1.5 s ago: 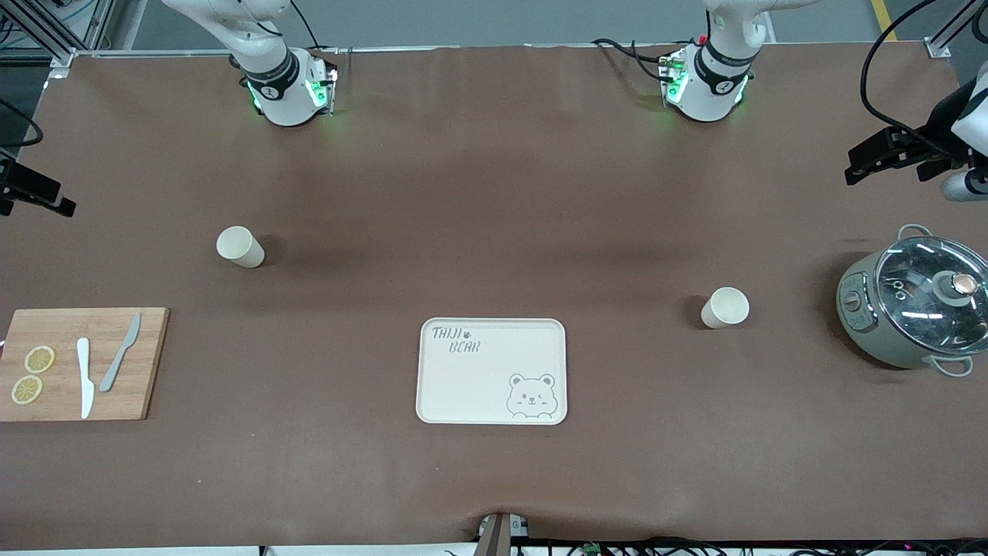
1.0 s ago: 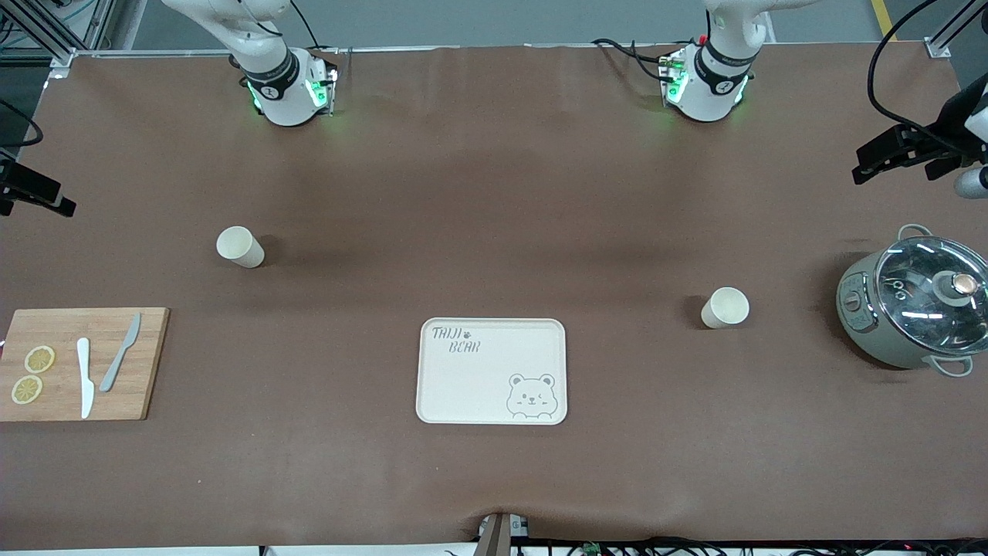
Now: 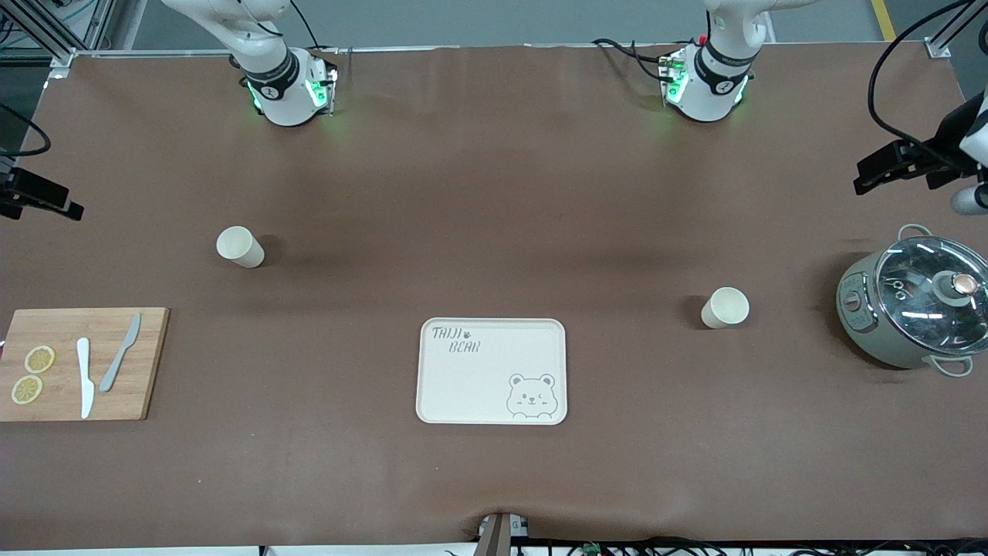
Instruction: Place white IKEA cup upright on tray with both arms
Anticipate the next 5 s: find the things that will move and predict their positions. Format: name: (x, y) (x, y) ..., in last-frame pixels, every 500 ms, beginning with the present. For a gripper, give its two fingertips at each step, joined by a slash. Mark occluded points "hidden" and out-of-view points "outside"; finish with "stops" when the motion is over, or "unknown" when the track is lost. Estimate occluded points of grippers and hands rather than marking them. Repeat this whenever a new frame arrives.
white cup: (239, 246) (239, 246) (239, 246) (239, 246) (239, 246) (239, 246) (239, 246) (239, 246) (238, 243) (239, 240) (256, 258)
white cup: (726, 307) (726, 307) (726, 307) (726, 307) (726, 307) (726, 307) (718, 310) (685, 322) (624, 333) (584, 344) (572, 344)
robot's left gripper: (859, 189)/(925, 184) (828, 234)/(886, 228) (790, 271)/(840, 266) (759, 294)/(803, 290) (742, 301)/(776, 299) (730, 308)/(752, 306) (732, 313)/(733, 313) (703, 322)/(705, 322) (637, 334)/(639, 334) (592, 346)/(593, 345) (567, 343)/(569, 343)
robot's right gripper: (23, 214)/(79, 215) (24, 214)/(79, 216) (35, 220)/(89, 223) (111, 242)/(155, 245) (156, 238)/(196, 241) (180, 237)/(217, 241) (195, 237)/(229, 240) (214, 239)/(227, 241) (222, 241)/(224, 242) (209, 234)/(210, 234) (156, 243)/(157, 243)

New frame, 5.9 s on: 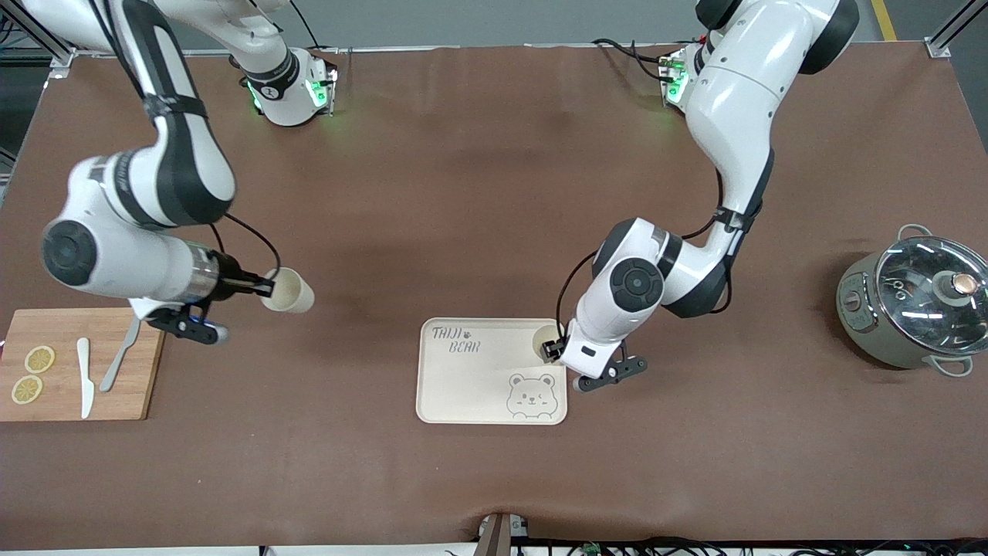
white cup: (287, 290) (361, 311) (435, 332) (446, 338) stops
robot's left gripper: (552, 357)/(581, 347) (639, 380)/(682, 358) (743, 360)/(786, 333) (806, 324)/(855, 299) (842, 284)/(897, 263) (849, 262)/(908, 245) (792, 241)/(851, 230) (807, 204)/(870, 197) (835, 193)/(899, 190) (831, 195)/(895, 193) (829, 198)/(892, 195)
robot's right gripper: (268, 285)/(270, 285) (359, 307)/(360, 308) (434, 322)/(435, 323) (434, 328)/(435, 329) (424, 320)/(445, 338) (395, 308)/(428, 338) (293, 301)/(331, 333) (212, 273)/(260, 296) (113, 235)/(166, 245) (45, 190)/(104, 195) (50, 178)/(110, 183)

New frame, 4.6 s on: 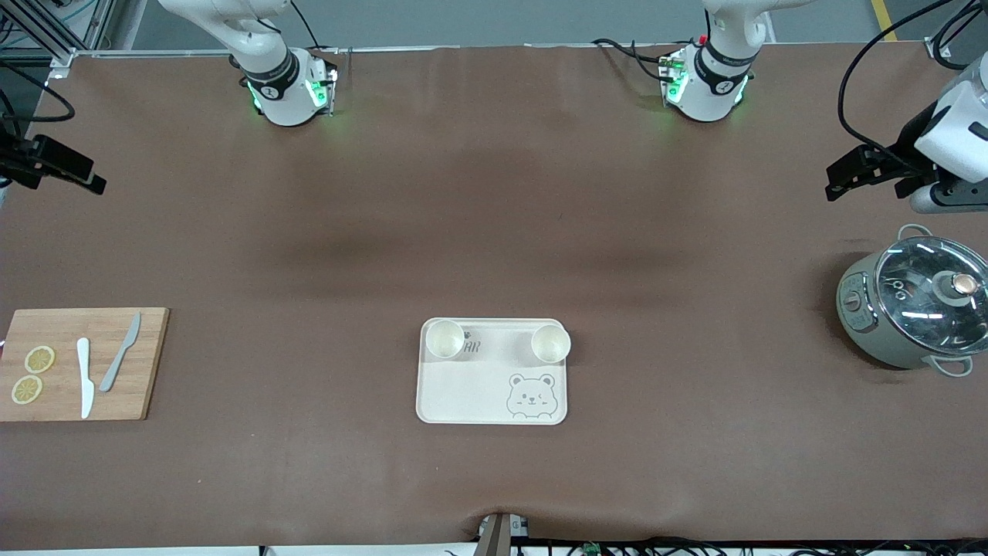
robot's left gripper: (831, 196)/(894, 193) (829, 199)/(892, 196) (827, 202)/(890, 199) (828, 202)/(891, 200) (829, 202)/(891, 200) (829, 203)/(891, 201) (829, 204)/(891, 201) (829, 206)/(892, 203) (831, 206)/(894, 203) (839, 206)/(902, 203) (858, 210)/(922, 205)

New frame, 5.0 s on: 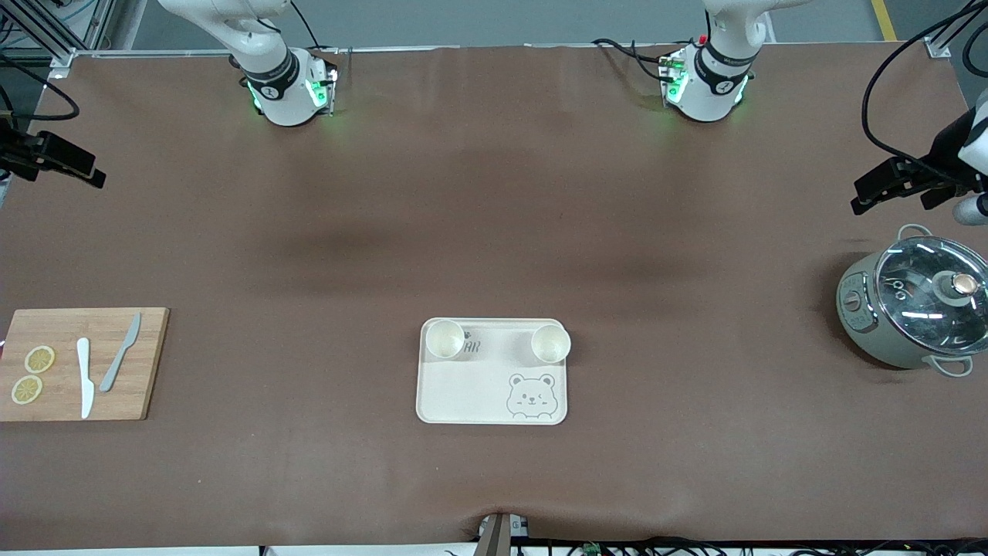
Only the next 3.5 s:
robot's left gripper: (857, 209)/(921, 204) (861, 214)/(924, 208) (863, 221)/(926, 216) (866, 228)/(929, 222) (873, 228)/(937, 222) (874, 214)/(939, 208) (853, 203)/(919, 201) (846, 193)/(911, 193)

